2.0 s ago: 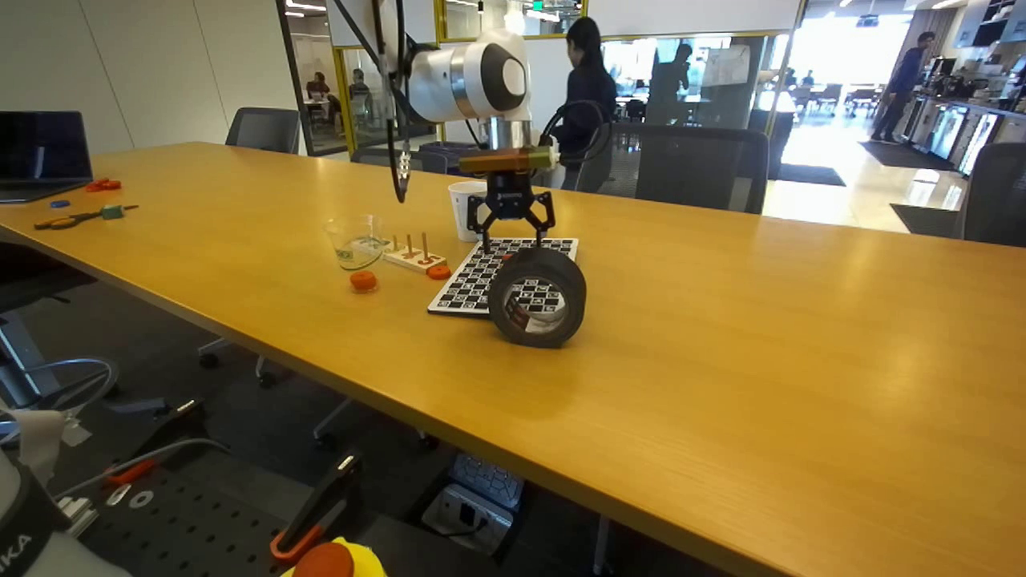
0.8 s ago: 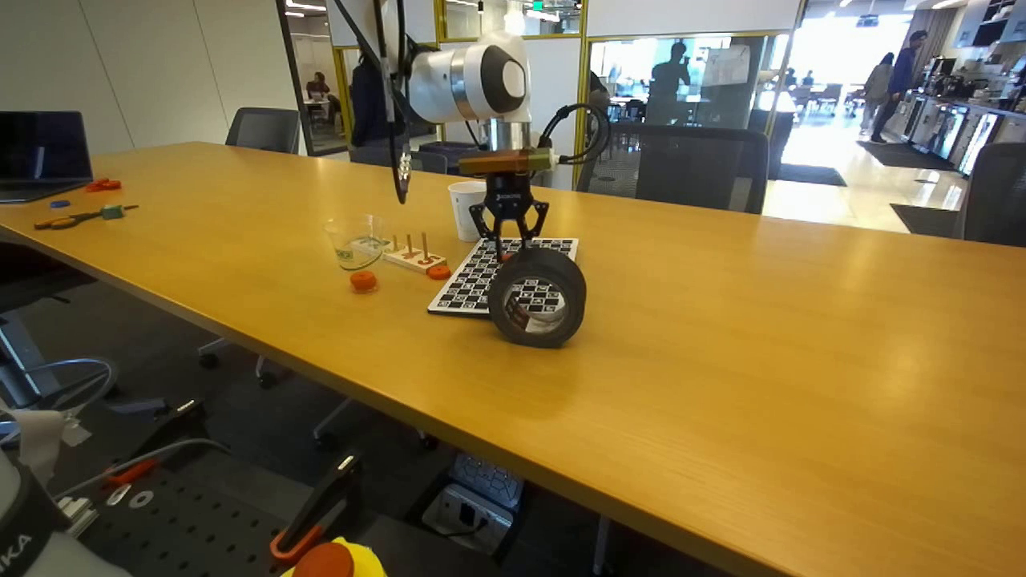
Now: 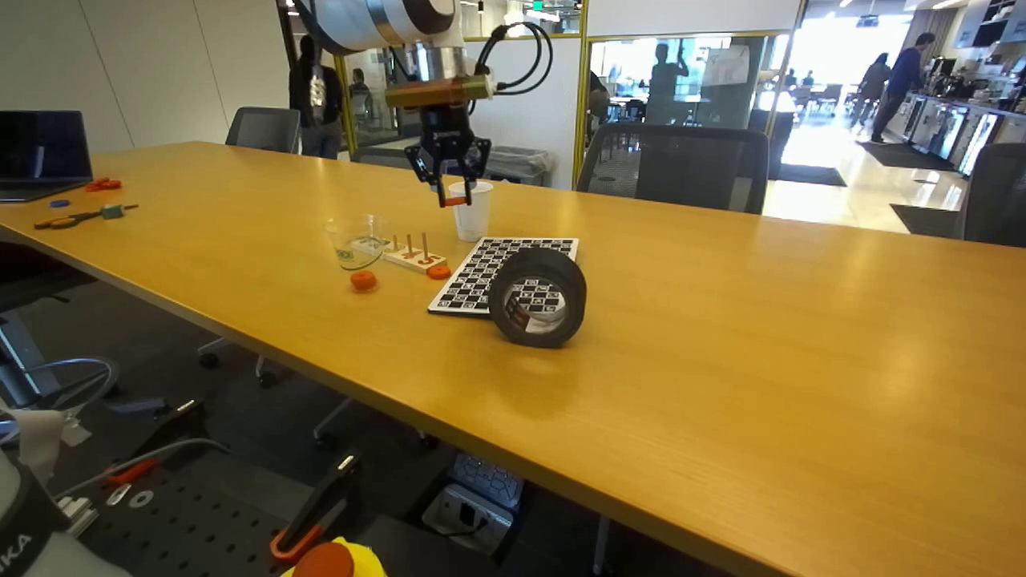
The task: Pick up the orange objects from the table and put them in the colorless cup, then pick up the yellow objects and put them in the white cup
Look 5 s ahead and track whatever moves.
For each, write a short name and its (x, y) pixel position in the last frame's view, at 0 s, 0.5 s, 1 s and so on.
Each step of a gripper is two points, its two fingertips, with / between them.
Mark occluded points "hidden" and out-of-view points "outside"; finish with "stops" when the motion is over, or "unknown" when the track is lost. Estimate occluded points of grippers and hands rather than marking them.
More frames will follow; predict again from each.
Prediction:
orange ring: (455, 200) (389, 200) (367, 208) (353, 214) (355, 252) (356, 279) stops
gripper: (469, 205)/(447, 207) (404, 201)/(379, 204) (376, 214)/(351, 218) (368, 217)/(343, 220) (377, 213)/(332, 217) (421, 187)/(367, 196) (484, 197)/(431, 208) (518, 237)/(468, 246) (530, 260)/(482, 261) stops

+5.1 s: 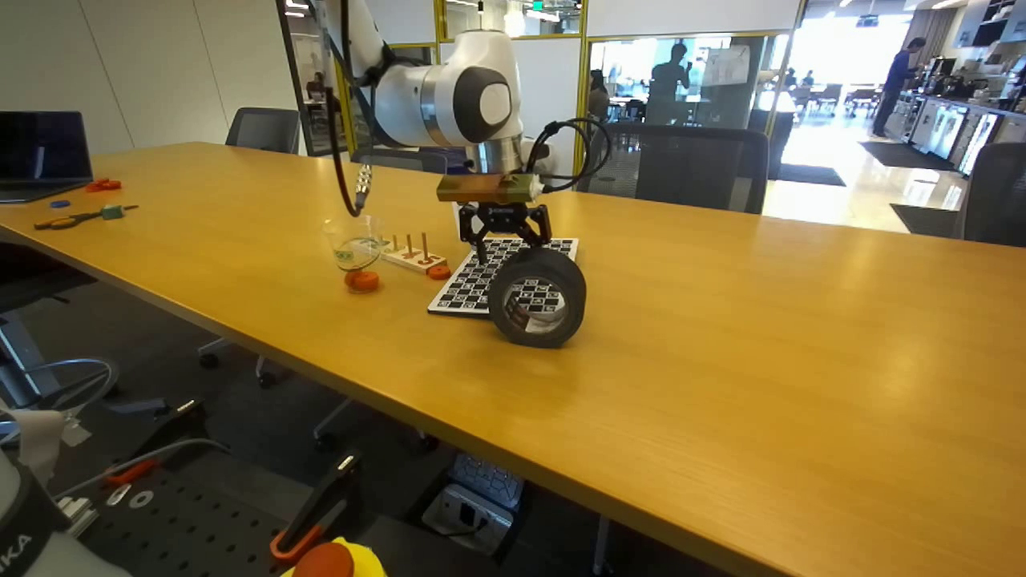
yellow ring: hidden hidden hidden hidden (505, 208) (487, 193) (468, 178) (459, 170) hidden hidden hidden
gripper: (532, 266)/(485, 264) (531, 269)/(484, 266) (523, 271)/(498, 269) (520, 259)/(499, 258) (521, 195)/(501, 197) (490, 166)/(470, 169) (468, 167)/(449, 170) (473, 174)/(454, 177) (486, 173)/(455, 178) (500, 160)/(460, 175) (487, 172)/(447, 188)

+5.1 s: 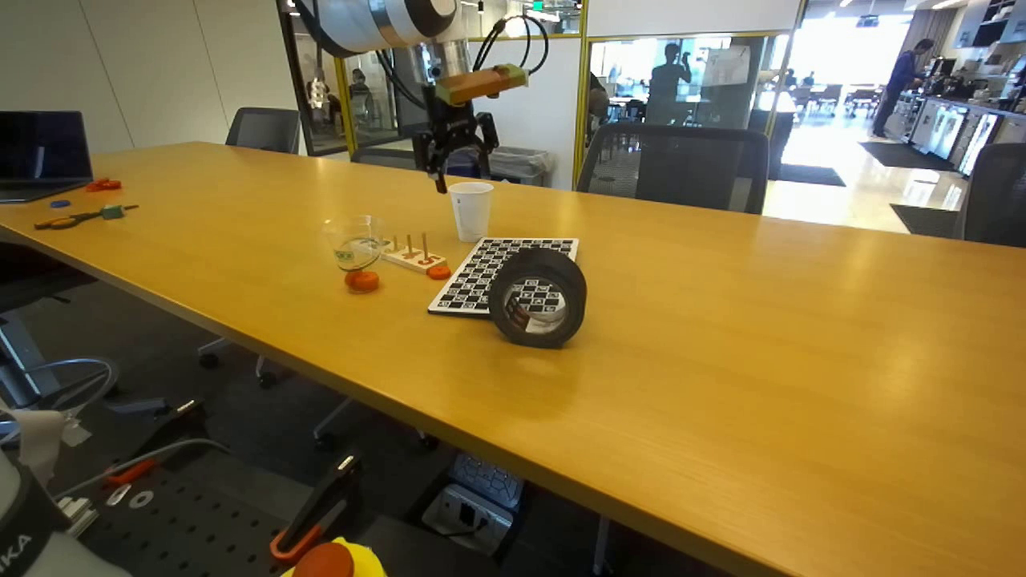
gripper: (484, 177)/(445, 193) (470, 218)/(435, 239) (458, 234)/(428, 258) (444, 249)/(414, 271) (439, 256)/(409, 278) (442, 259)/(413, 279) (450, 263)/(421, 281) (452, 264)/(423, 282) (452, 266)/(425, 283) (448, 270)/(435, 278) (445, 260)/(431, 268)

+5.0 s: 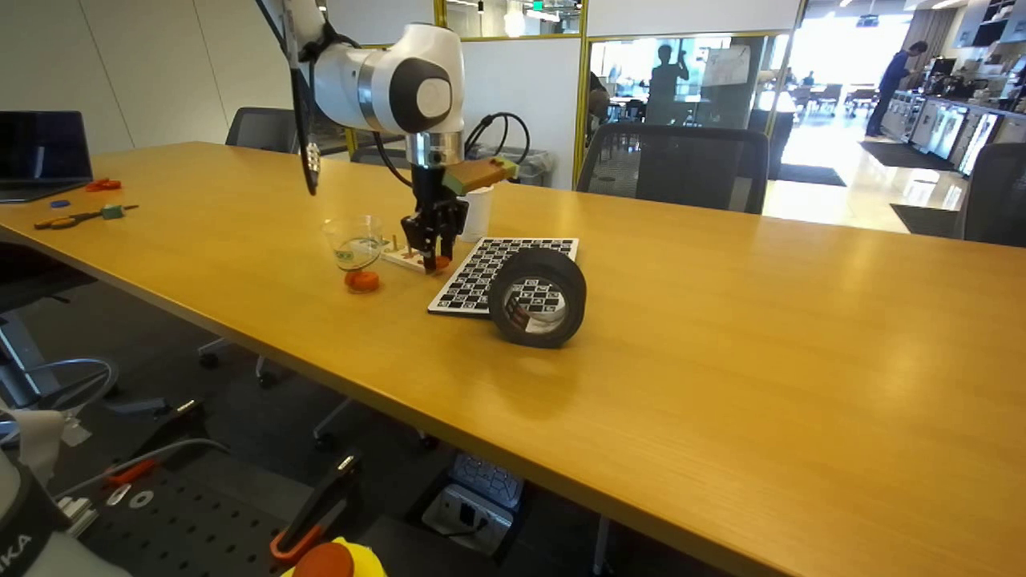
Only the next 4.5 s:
orange ring: (439, 261) (409, 224) (376, 209) (367, 228) (361, 252) (355, 276) stops
gripper: (445, 260)/(431, 268) (418, 222)/(399, 230) (387, 205)/(365, 215) (367, 204)/(344, 214) (358, 208)/(335, 217) (367, 203)/(322, 218) (386, 168)/(323, 186) (362, 120)/(286, 136) (330, 105)/(254, 120) (316, 121)/(240, 126)

